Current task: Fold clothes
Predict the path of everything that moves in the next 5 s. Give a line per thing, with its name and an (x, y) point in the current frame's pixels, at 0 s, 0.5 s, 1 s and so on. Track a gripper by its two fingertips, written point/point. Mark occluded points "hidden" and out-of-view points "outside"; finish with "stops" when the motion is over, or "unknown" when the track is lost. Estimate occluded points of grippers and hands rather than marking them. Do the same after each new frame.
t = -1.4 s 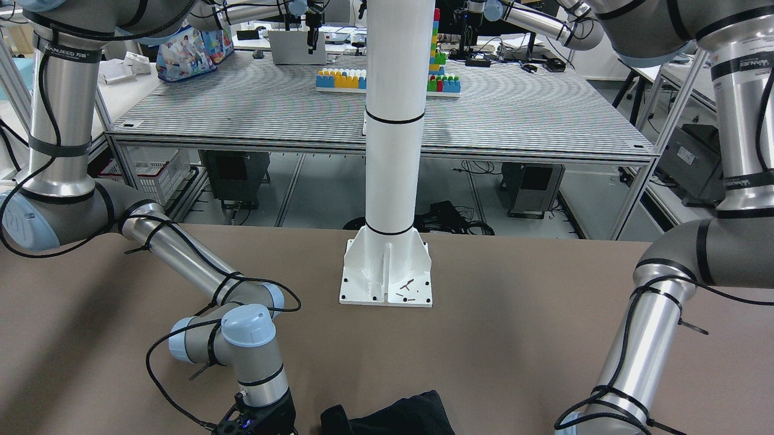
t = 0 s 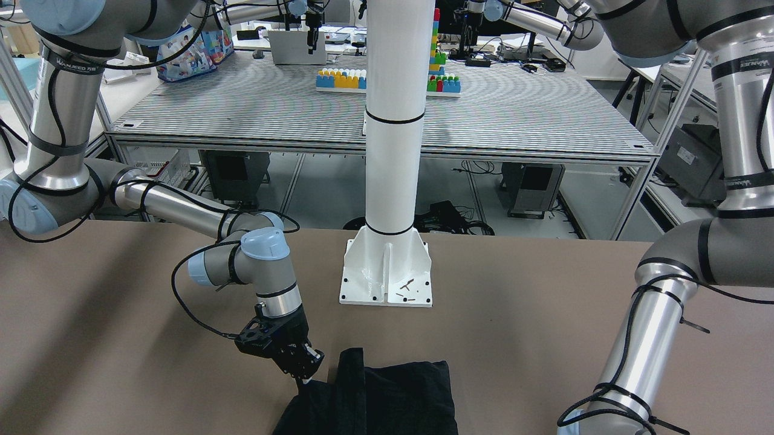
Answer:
left gripper: (300, 384)/(305, 382) (307, 388)/(329, 389) (314, 392)/(353, 397) (318, 394)/(368, 401) outside outside outside outside outside outside (328, 380)/(371, 384)

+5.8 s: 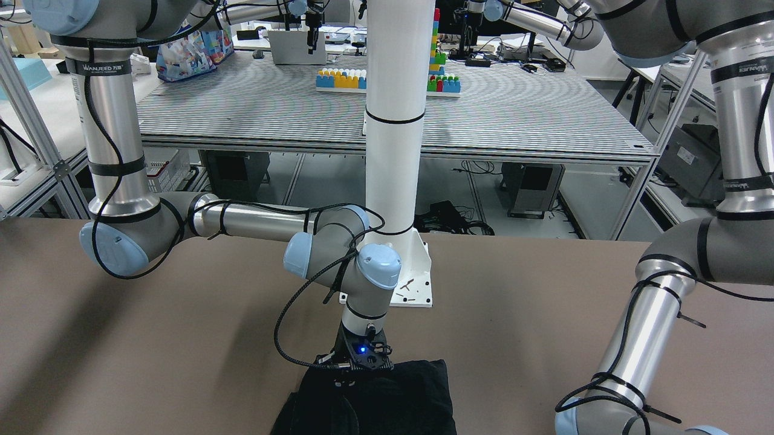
black garment: (369, 404) (369, 404) (361, 401) (352, 397) stops
left gripper: (342, 384)/(350, 385) (318, 380)/(324, 381) (295, 378)/(315, 378) (273, 376)/(310, 374) outside outside outside outside outside outside outside

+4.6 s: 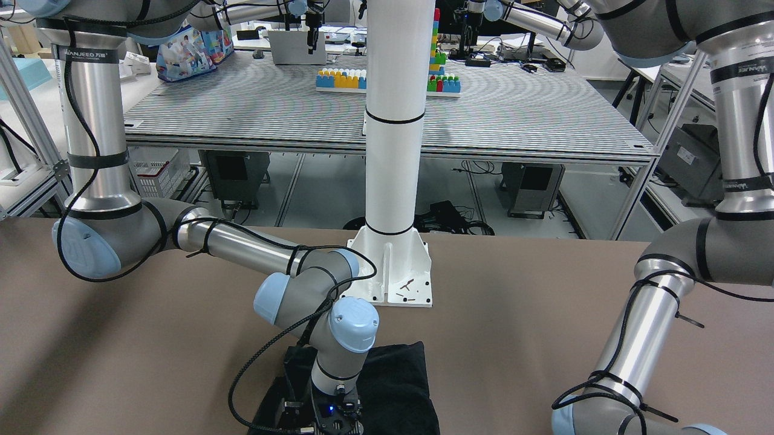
black garment: (351, 396) (351, 396) (351, 396) (351, 396) (350, 396) (350, 396) (337, 393) (331, 391) stops
left gripper: outside outside outside (290, 419)/(329, 425) (295, 418)/(319, 421) (300, 416)/(307, 417) (270, 412)/(278, 413) outside outside outside outside

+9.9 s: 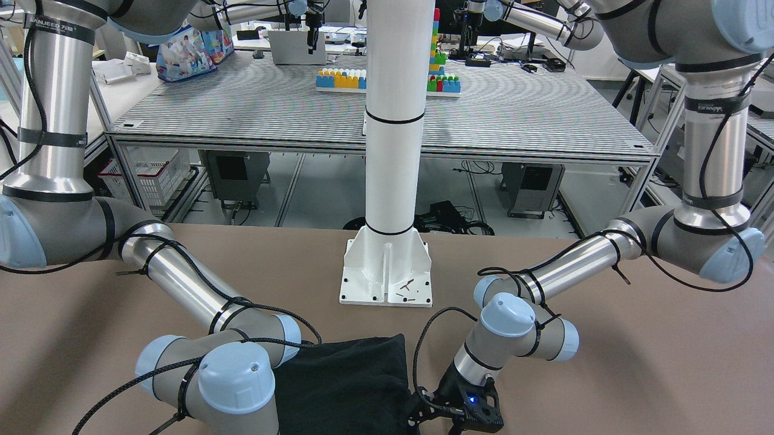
black garment: (328, 391) (328, 391) (328, 391) (335, 391) (343, 390) (357, 389) (369, 388) stops
right gripper: (412, 427)/(450, 434) (411, 424)/(434, 430) (410, 422)/(418, 427) (419, 419)/(425, 424) (430, 416)/(435, 421) (443, 413)/(453, 423) (453, 407)/(472, 420) (456, 395)/(484, 403) (454, 380)/(487, 385) (445, 363)/(474, 367) (436, 347)/(461, 349)

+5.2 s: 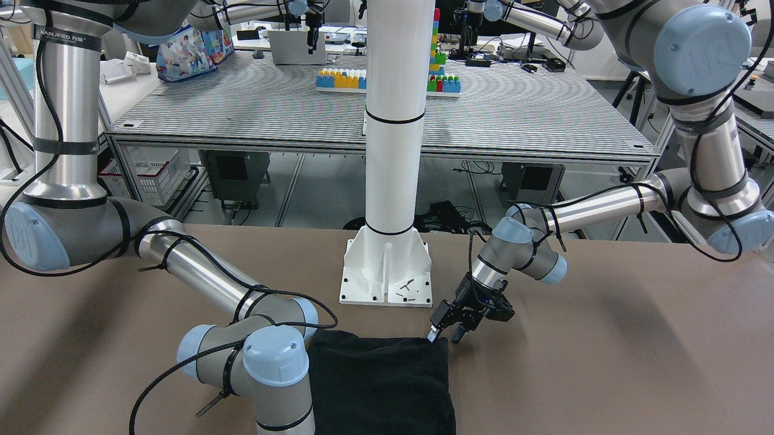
left gripper: outside outside outside outside (292, 394)/(330, 395) (294, 378)/(326, 378) (296, 361)/(323, 361) (299, 351)/(320, 349) (303, 351)/(317, 349) (307, 351)/(315, 349) (307, 336)/(313, 334)
right gripper: (432, 338)/(455, 341) (434, 340)/(447, 343) (435, 342)/(440, 344) (435, 342)/(440, 344) (436, 342)/(440, 344) (436, 342)/(441, 344) (436, 342)/(441, 344) (436, 341)/(441, 344) (435, 339)/(440, 341) (433, 337)/(438, 339) (432, 325)/(436, 328)

